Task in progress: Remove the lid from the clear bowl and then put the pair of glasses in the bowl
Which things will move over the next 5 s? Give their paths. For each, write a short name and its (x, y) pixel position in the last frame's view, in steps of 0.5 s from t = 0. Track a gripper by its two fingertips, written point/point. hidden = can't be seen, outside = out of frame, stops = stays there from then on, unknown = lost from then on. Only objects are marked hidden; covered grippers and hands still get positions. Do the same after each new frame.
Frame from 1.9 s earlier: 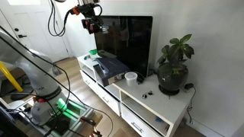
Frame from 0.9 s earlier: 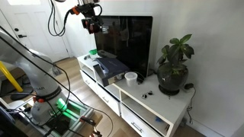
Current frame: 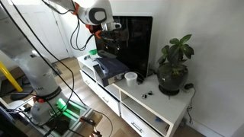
clear round lid: (131, 76) (131, 76) (131, 76) (131, 76) (131, 76) (131, 76) (131, 76) (131, 76) (131, 75) (132, 77) (132, 85)
gripper: (119, 52)/(110, 51) (126, 70)/(120, 66) (128, 71)/(122, 67) (130, 77)/(126, 71) (132, 79)/(129, 73) (132, 79)/(131, 76) (133, 81)/(131, 77) (132, 80)/(132, 80) (133, 79)/(133, 78) (135, 76)/(135, 76) (133, 89)/(133, 89)

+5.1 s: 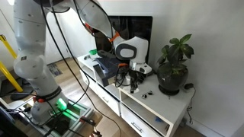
clear round lid: (132, 89) (130, 94) (135, 92) (138, 92) (139, 90) stops
gripper: (132, 93)/(132, 93) (132, 98)/(132, 97) (136, 96)/(136, 96) (140, 96)/(140, 96) (141, 94)/(141, 93) (141, 93)/(140, 92) (146, 94)/(144, 89) (147, 94)/(144, 87) (149, 97)/(145, 90) (149, 95)/(147, 92) (149, 94)/(148, 93)

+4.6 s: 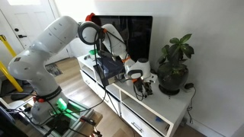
dark sunglasses: (147, 94) (148, 93) (149, 91) (143, 83) (135, 76) (130, 74) (130, 74) stops
gripper: (149, 95)/(147, 92) (149, 94)/(149, 93) (150, 92)/(149, 91) (144, 83)/(143, 83) (134, 75)/(133, 74) (127, 71)/(126, 70) (129, 72)/(128, 71) (129, 73)/(128, 72) (128, 74)/(128, 73) (130, 75)/(126, 71) (131, 76)/(126, 71)

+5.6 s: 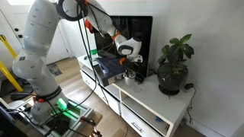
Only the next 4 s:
gripper: (128, 75)/(127, 74) (127, 74)/(126, 74) (125, 74)/(125, 73) (127, 75)/(126, 74) (128, 76)/(127, 74) (130, 76)/(126, 71) (136, 71)/(129, 66) (139, 66)/(130, 62) (135, 63)/(127, 59)

